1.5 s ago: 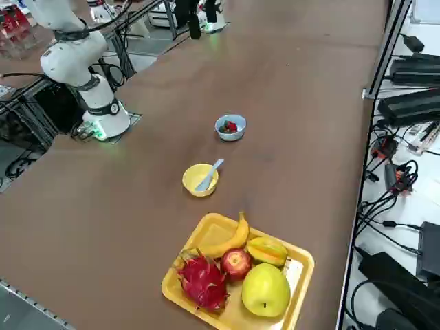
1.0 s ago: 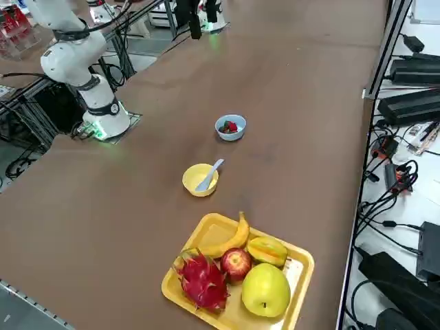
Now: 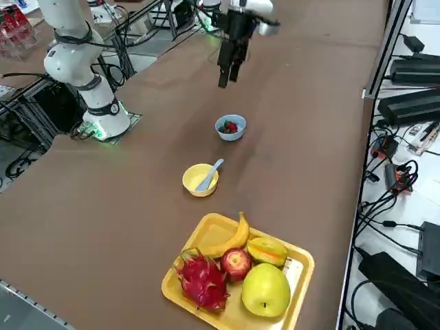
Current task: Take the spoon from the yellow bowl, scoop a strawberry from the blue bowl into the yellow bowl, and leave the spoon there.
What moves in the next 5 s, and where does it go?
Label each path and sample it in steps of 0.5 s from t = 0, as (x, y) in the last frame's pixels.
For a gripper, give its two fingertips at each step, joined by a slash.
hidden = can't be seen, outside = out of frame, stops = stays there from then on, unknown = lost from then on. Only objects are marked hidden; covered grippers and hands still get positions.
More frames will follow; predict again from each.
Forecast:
gripper: (222, 89)/(233, 84) (226, 121)/(237, 119) (229, 139)/(238, 142) (226, 151)/(235, 156) (219, 157)/(226, 163) (216, 160)/(222, 167) (215, 159)/(220, 166) (214, 161)/(218, 168) stops

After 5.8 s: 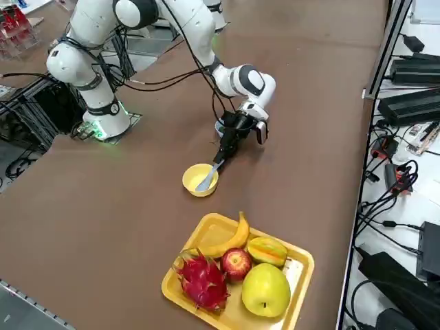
light blue spoon: (208, 177) (208, 177) (208, 177) (208, 177) (208, 173) (209, 167) (213, 155) (224, 124) (235, 93) (238, 91) (238, 97)
gripper: (216, 163)/(218, 168) (216, 163)/(218, 168) (216, 165)/(217, 168) (216, 165)/(217, 166) (216, 163)/(216, 165) (217, 157)/(218, 158) (220, 140)/(221, 142) (229, 103)/(230, 104) (238, 77)/(239, 77) (243, 77)/(245, 76) (236, 89)/(238, 88)

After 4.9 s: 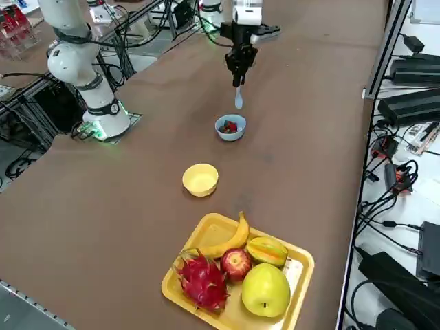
light blue spoon: (239, 96) (237, 100) (235, 103) (233, 107) (234, 109) (235, 111) (235, 113) (234, 114) (233, 116) stops
gripper: (237, 86)/(239, 85) (235, 93)/(237, 92) (231, 97)/(233, 96) (230, 99)/(232, 98) (231, 103)/(233, 102) (232, 103)/(234, 102) (231, 106)/(233, 105) (231, 109)/(233, 108) (230, 112)/(232, 110) stops

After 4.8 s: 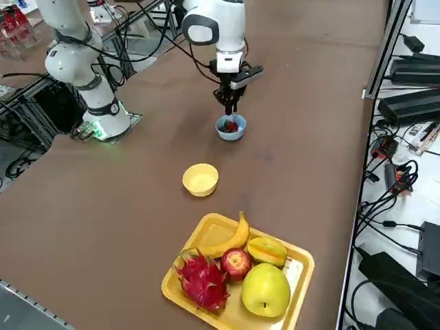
gripper: (230, 114)/(232, 113) (228, 114)/(230, 113) (228, 113)/(230, 112) (229, 112)/(231, 112) (230, 110)/(231, 109) (232, 109)/(233, 109) (233, 108)/(234, 108) (235, 109)/(236, 109) stops

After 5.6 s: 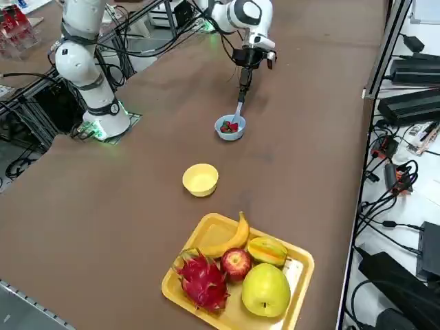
light blue spoon: (236, 114) (235, 114) (234, 114) (233, 113) (231, 110) (230, 107) (225, 112) (220, 118) (214, 129) (207, 145) (207, 152)
red strawberry: (228, 125) (228, 125) (228, 125) (228, 124) (227, 121) (225, 119) (220, 124) (215, 129) (208, 140) (199, 157) (201, 165)
gripper: (241, 103)/(241, 103) (240, 103)/(240, 104) (238, 102)/(238, 103) (237, 101)/(237, 102) (236, 98)/(236, 99) (235, 94)/(235, 95) (233, 95)/(233, 96) (229, 101)/(230, 103) (221, 113)/(222, 115) (216, 130)/(216, 131) (213, 144)/(213, 145)

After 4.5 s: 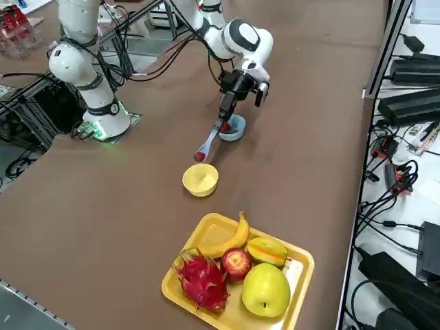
light blue spoon: (207, 145) (207, 152) (206, 158) (206, 162) (205, 162) (204, 163) (204, 167) (204, 171) (205, 172) stops
red strawberry: (199, 157) (201, 165) (203, 173) (205, 177) (207, 176) stops
gripper: (216, 130)/(216, 131) (213, 144)/(213, 145) (217, 149)/(216, 149) (221, 149)/(219, 148) (220, 150)/(218, 150) (216, 150)/(215, 150) (214, 155)/(214, 156) (215, 156)/(214, 157) (215, 156)/(216, 157) (215, 158)/(215, 160) (215, 159)/(217, 163)

